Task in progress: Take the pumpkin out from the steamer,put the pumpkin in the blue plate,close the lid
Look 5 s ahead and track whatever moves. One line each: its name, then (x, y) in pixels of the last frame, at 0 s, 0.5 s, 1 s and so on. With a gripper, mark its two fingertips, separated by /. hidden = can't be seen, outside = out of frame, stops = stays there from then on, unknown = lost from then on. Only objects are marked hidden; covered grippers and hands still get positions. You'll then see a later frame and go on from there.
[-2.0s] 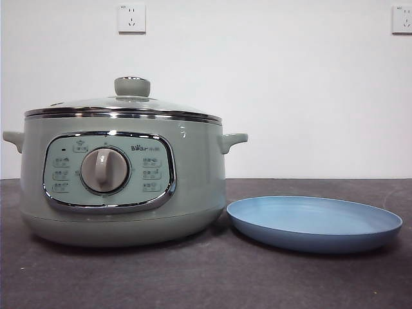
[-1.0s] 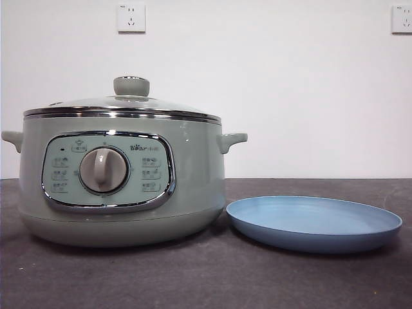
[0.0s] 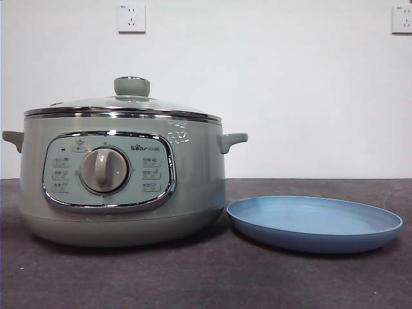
glass steamer lid with knob: (123, 104) (123, 104) (123, 104) (123, 104) (123, 104) (123, 103) (118, 83) (88, 8) hidden hidden hidden
left gripper: outside (19, 15)/(28, 7) (45, 37)/(79, 1) (98, 64)/(140, 42) (116, 98)/(161, 89) (122, 95)/(152, 92) (115, 72)/(145, 69) outside outside outside outside
right gripper: outside (379, 13)/(394, 22) (359, 7)/(410, 37) (360, 10)/(410, 39) (360, 17)/(411, 44) (360, 17)/(411, 44) (348, 6)/(395, 38) (242, 3)/(290, 40) (139, 54)/(193, 83) (101, 143)/(154, 145) (163, 143)/(209, 145)

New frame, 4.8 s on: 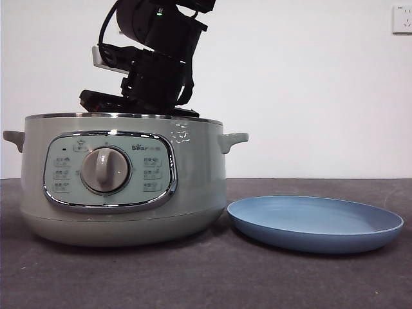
glass steamer lid with knob: hidden hidden hidden hidden hidden (88, 31) (121, 96) (125, 102) stops
small orange pumpkin: hidden hidden (399, 41) (346, 143) (315, 204) stops
left gripper: outside outside outside outside outside outside (121, 84)/(151, 81) (123, 94)/(154, 90) (121, 94)/(153, 91) (110, 98)/(151, 94) outside
right gripper: (106, 175)/(153, 179) (261, 89)/(304, 87) (369, 57)/(410, 49) (313, 153)/(365, 145) (278, 200)/(339, 195) (282, 125)/(347, 131) (300, 21)/(367, 41) (308, 28)/(377, 45) (309, 28)/(377, 45) (313, 33)/(381, 49) (365, 1)/(396, 6)

